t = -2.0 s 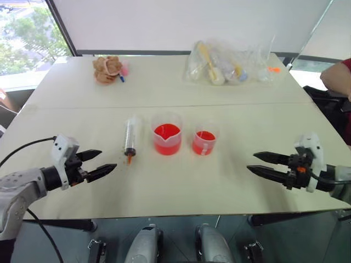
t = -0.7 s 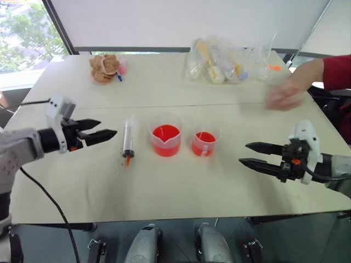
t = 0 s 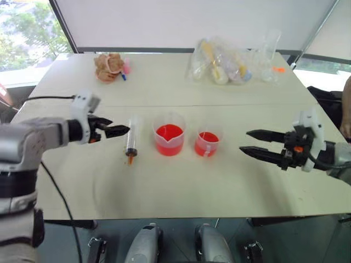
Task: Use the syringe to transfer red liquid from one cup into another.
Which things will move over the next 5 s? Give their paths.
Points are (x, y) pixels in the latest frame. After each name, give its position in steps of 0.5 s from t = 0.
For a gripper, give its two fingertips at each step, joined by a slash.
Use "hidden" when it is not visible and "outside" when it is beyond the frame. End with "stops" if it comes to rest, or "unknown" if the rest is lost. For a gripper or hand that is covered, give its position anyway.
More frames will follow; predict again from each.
clear syringe with orange tip: (131, 139) (131, 139) (124, 138) (133, 44) (169, 73) (178, 86) (177, 97) (175, 107) (176, 105) (176, 102) (170, 95)
left gripper: (131, 128)/(114, 122) (144, 136)/(135, 125) (135, 134)/(128, 124) (147, 39)/(135, 33) (183, 69)/(170, 60) (191, 84)/(179, 73) (189, 96)/(177, 85) (188, 106)/(176, 96) (186, 106)/(174, 96) (185, 107)/(172, 97) (180, 100)/(168, 91)
right gripper: (239, 148)/(246, 133) (234, 130)/(241, 107) (237, 129)/(246, 108) (262, 53)/(283, 31) (216, 43)/(234, 15) (201, 50)/(213, 28) (192, 65)/(197, 51) (185, 78)/(184, 71) (187, 73)/(185, 67) (188, 69)/(186, 63) (216, 51)/(233, 31)

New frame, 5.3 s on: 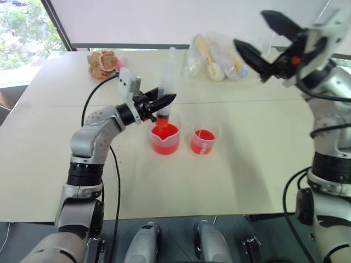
clear syringe with orange tip: (167, 90) (186, 82) (211, 81) (227, 83) (225, 90) (224, 94) (223, 95) (221, 97) (223, 80) (201, 48) (145, 87)
left gripper: (177, 95)/(165, 88) (197, 87)/(185, 79) (223, 87)/(209, 78) (238, 89)/(224, 78) (236, 97)/(222, 85) (235, 100)/(221, 89) (235, 99)/(222, 88) (234, 95)/(220, 85) (237, 78)/(221, 69) (216, 39)/(202, 34) (157, 78)/(147, 72)
right gripper: (234, 40)/(261, 12) (247, 40)/(276, 11) (246, 48)/(274, 15) (247, 52)/(275, 16) (243, 55)/(270, 18) (240, 54)/(256, 29) (238, 54)/(240, 48) (236, 63)/(238, 57) (238, 67)/(258, 52) (244, 89)/(268, 64) (229, 128)/(238, 97)

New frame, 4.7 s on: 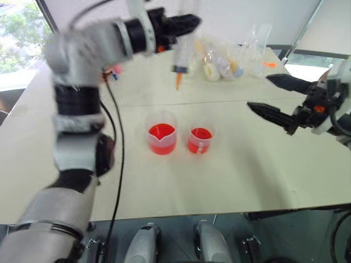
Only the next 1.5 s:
clear syringe with orange tip: (185, 34) (117, 122) (126, 134) (129, 139)
left gripper: (201, 21)/(189, 16) (127, 117)/(119, 109) (137, 117)/(127, 110) (135, 96)/(126, 93)
right gripper: (247, 103)/(266, 77) (217, 145)/(220, 110) (216, 141)/(222, 111) (227, 125)/(238, 101)

